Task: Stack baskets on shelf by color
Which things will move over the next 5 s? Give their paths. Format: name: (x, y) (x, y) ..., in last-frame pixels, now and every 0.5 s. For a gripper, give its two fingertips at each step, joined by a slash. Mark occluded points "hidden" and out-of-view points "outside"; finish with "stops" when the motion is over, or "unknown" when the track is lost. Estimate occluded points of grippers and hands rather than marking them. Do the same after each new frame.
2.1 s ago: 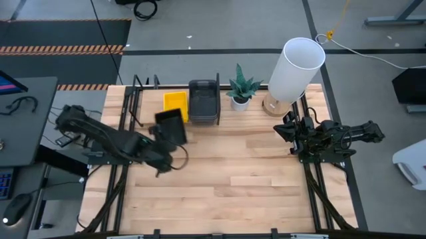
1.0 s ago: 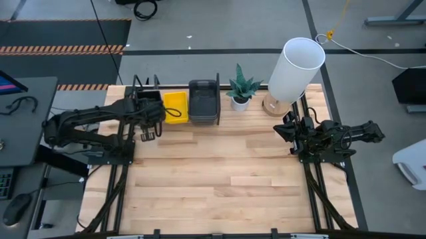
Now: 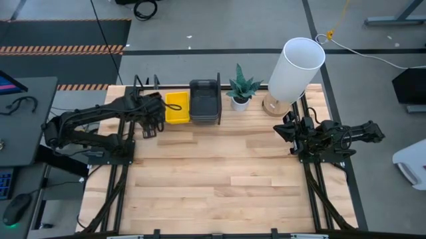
robot's left gripper: (152, 115)/(154, 123) (153, 117)/(154, 124) (147, 120)/(147, 124) (143, 122)/(143, 124) (145, 116)/(145, 123) (173, 121)/(175, 127) (176, 131)/(177, 134) (166, 133)/(166, 134) (166, 136)/(166, 137) stops

